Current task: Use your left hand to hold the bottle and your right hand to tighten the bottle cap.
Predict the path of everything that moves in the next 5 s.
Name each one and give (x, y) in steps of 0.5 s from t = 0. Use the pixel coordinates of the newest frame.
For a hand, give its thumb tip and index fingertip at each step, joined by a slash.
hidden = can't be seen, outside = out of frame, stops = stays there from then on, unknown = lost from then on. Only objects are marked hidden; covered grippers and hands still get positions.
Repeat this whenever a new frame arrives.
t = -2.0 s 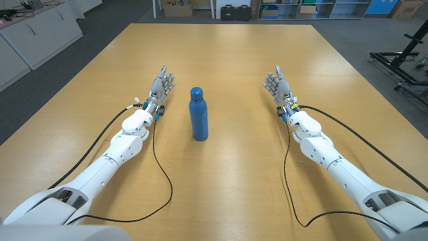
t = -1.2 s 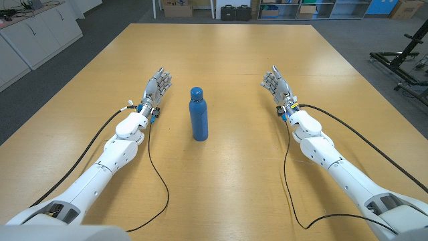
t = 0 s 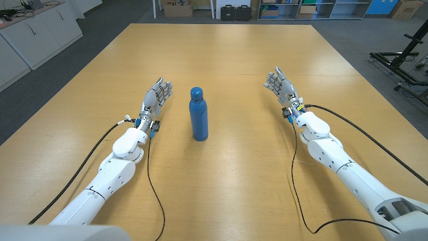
left robot hand: (162, 78)/(170, 82) (160, 83)/(169, 86) (161, 89)/(169, 90) (163, 93)/(168, 93) (165, 97)/(168, 94) (168, 104)/(167, 94) (173, 112)/(170, 94) (182, 117)/(177, 97) (189, 120)/(182, 100) (194, 120)/(188, 103) (200, 119)/(194, 103)

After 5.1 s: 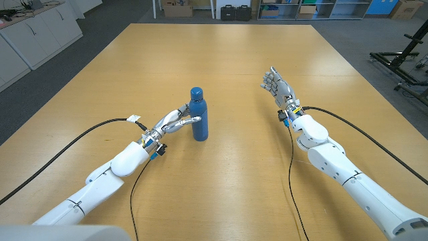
blue bottle with cap: (199, 114) (199, 114) (200, 113) (202, 112) (204, 111) (204, 110) (203, 105) (201, 97) (201, 95) (204, 98) (205, 101)
left robot hand: (201, 118)/(195, 103) (204, 118)/(199, 104) (207, 116)/(202, 104) (210, 116)/(205, 103) (211, 116)/(207, 102) (211, 114)/(206, 101) (210, 110)/(205, 96) (208, 103)/(203, 88) (209, 102)/(204, 85) (211, 105)/(207, 88) (211, 108)/(209, 91)
right robot hand: (272, 67)/(266, 72) (271, 66)/(266, 72) (271, 66)/(265, 72) (272, 66)/(266, 72) (272, 66)/(266, 72) (272, 66)/(266, 72) (274, 66)/(268, 71) (274, 64)/(268, 69) (272, 60)/(265, 63) (270, 53)/(264, 55) (265, 48)/(260, 49)

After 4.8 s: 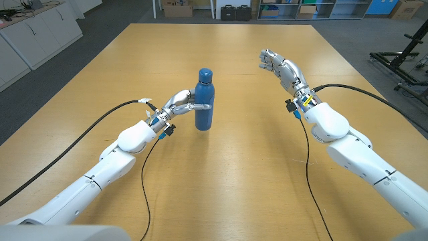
blue bottle with cap: (205, 100) (207, 102) (210, 103) (214, 103) (217, 104) (219, 104) (220, 106) stops
left robot hand: (211, 107)/(208, 90) (212, 108)/(210, 92) (215, 110)/(214, 93) (218, 111)/(218, 94) (221, 111)/(221, 94) (223, 112)/(223, 95) (224, 113)/(224, 96) stops
right robot hand: (267, 50)/(261, 51) (263, 46)/(258, 46) (258, 47)/(255, 43) (254, 48)/(251, 41) (248, 50)/(245, 41) (242, 53)/(240, 41) (237, 58)/(235, 44) (234, 61)/(232, 45) (233, 64)/(231, 48) (232, 68)/(228, 52) (230, 74)/(225, 58)

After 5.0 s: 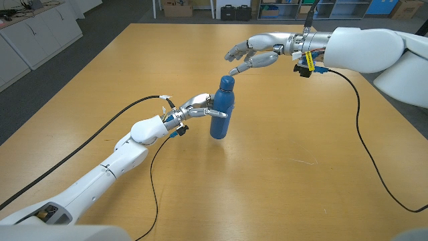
blue bottle with cap: (223, 108) (222, 106) (222, 105) (222, 106) (223, 106) (223, 106) (223, 106) (223, 106) (221, 105) (219, 102) (219, 100)
left robot hand: (227, 116)/(227, 98) (227, 114)/(226, 97) (227, 113)/(226, 96) (227, 114)/(226, 96) (227, 114)/(227, 96) (227, 114)/(227, 96) (228, 114)/(227, 96) (229, 114)/(227, 96) (228, 113)/(226, 94) (227, 110)/(225, 91) (227, 108)/(224, 89)
right robot hand: (230, 74)/(225, 58) (229, 77)/(224, 61) (229, 80)/(222, 65) (229, 83)/(221, 69) (229, 85)/(221, 72) (229, 86)/(221, 74) (228, 86)/(222, 75) (228, 87)/(224, 74) (230, 86)/(226, 73) (231, 84)/(229, 72) (230, 81)/(232, 69)

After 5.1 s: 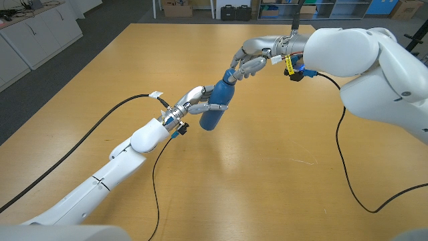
right robot hand: (229, 80)/(232, 68) (225, 82)/(228, 69) (223, 83)/(227, 71) (227, 81)/(233, 72) (229, 79)/(236, 72) (229, 73)/(239, 76) (229, 66)/(239, 80) (233, 66)/(238, 65) (235, 71)/(234, 59) (234, 74)/(229, 63) (233, 77)/(225, 67)

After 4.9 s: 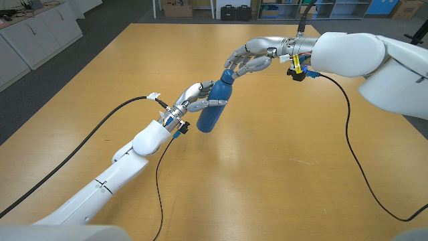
right robot hand: (233, 76)/(225, 66) (232, 78)/(224, 69) (231, 81)/(223, 70) (231, 80)/(225, 71) (230, 79)/(226, 70) (228, 76)/(227, 69) (226, 71)/(229, 65) (227, 66)/(234, 59) (229, 64)/(237, 55) (232, 75)/(231, 57) (232, 79)/(227, 62)

